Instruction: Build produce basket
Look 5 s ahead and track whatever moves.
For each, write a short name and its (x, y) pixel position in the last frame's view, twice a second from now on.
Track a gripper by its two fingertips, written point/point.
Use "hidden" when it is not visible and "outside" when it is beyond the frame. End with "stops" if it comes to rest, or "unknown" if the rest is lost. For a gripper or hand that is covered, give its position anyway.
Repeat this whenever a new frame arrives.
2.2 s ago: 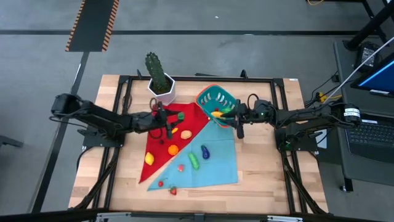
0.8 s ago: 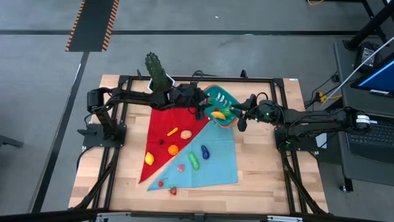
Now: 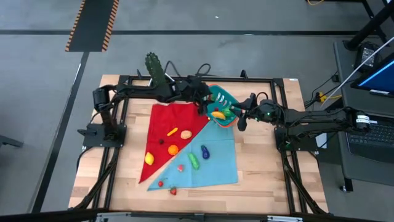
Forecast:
green toy pepper: (213, 97) (215, 97) (215, 102) stops
robot's left gripper: (213, 95)/(214, 101) (217, 96)/(218, 102) (214, 101)/(215, 107) (215, 99)/(216, 106) (216, 98)/(217, 106) (215, 100)/(216, 109) (214, 111)/(214, 119) (193, 114)/(194, 122) (177, 119)/(178, 127) (174, 128)/(175, 136) (172, 135)/(173, 143)
robot's right gripper: (229, 109)/(231, 105) (230, 109)/(232, 105) (230, 109)/(232, 105) (230, 109)/(232, 105) (230, 109)/(232, 105) (229, 113)/(230, 109) (229, 120)/(230, 115) (227, 126)/(228, 121) (227, 136)/(228, 132) (219, 150)/(220, 147) (213, 159)/(215, 156)

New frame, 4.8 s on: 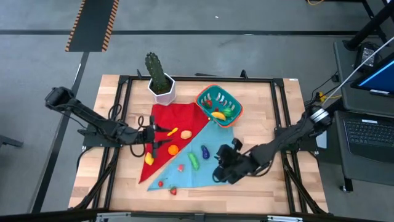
robot's right gripper: (215, 157)/(217, 154) (207, 158)/(210, 156) (207, 156)/(209, 154) (205, 157)/(211, 152) (204, 156)/(212, 152) (202, 154)/(210, 151) (203, 155)/(211, 152) stops

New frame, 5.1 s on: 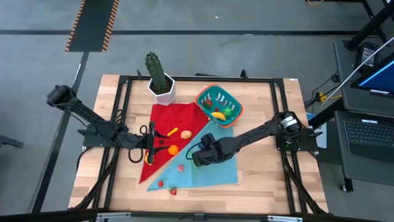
purple toy eggplant: (203, 147) (207, 135) (217, 133) (220, 133) (222, 129) (220, 122) (218, 115) (217, 108) (215, 106) (213, 107) (211, 107)
robot's right gripper: (205, 152)/(208, 150) (206, 142)/(210, 140) (218, 138)/(221, 136) (217, 137)/(219, 136) (217, 131)/(219, 130) (217, 121)/(220, 120) (216, 118)/(218, 117) (217, 113)/(219, 111) (219, 109)/(220, 108) stops

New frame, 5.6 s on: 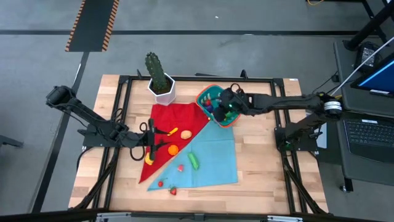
robot's left gripper: (171, 134)/(171, 142) (171, 133)/(172, 140) (171, 133)/(172, 144) (172, 131)/(172, 142) (182, 129)/(182, 140) (188, 129)/(187, 139) (187, 127)/(187, 137) (186, 128)/(187, 137) (186, 129)/(186, 139) (186, 131)/(187, 140) (186, 133)/(187, 141)
robot's right gripper: (218, 104)/(221, 101) (213, 120)/(215, 116) (211, 125)/(213, 121) (212, 127)/(214, 123) (216, 130)/(217, 127) (225, 132)/(225, 130) stops

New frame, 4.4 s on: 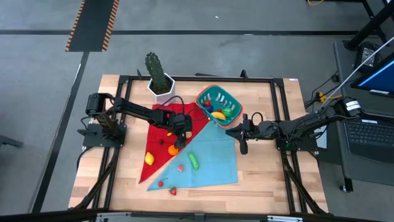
beige toy potato: (186, 134) (186, 135) (187, 135) (187, 135) (187, 134) (185, 130) (179, 126) (173, 129) (172, 129) (174, 122) (179, 116)
robot's left gripper: (186, 130)/(187, 139) (187, 133)/(187, 142) (187, 132)/(187, 140) (187, 132)/(187, 139) (187, 131)/(187, 138) (187, 127)/(187, 134) (177, 122)/(178, 129) (175, 127)/(174, 135) (174, 126)/(173, 134) (173, 117)/(175, 124) (180, 114)/(181, 121)

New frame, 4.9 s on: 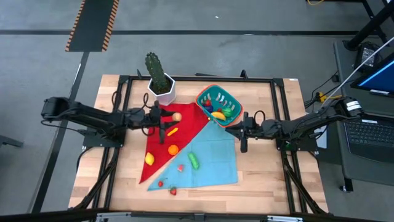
beige toy potato: (177, 117) (190, 114) (203, 108) (211, 102) (215, 101) (216, 98) (216, 98) (216, 101) stops
robot's left gripper: (178, 114)/(179, 121) (190, 112)/(191, 119) (204, 105)/(205, 112) (212, 98)/(213, 105) (216, 98)/(216, 105) (216, 95)/(218, 102) (216, 96)/(217, 103) (217, 98)/(217, 104) (217, 97)/(218, 105) (215, 95)/(216, 103) (196, 112)/(196, 120)
robot's right gripper: (225, 130)/(225, 128) (232, 128)/(232, 126) stops

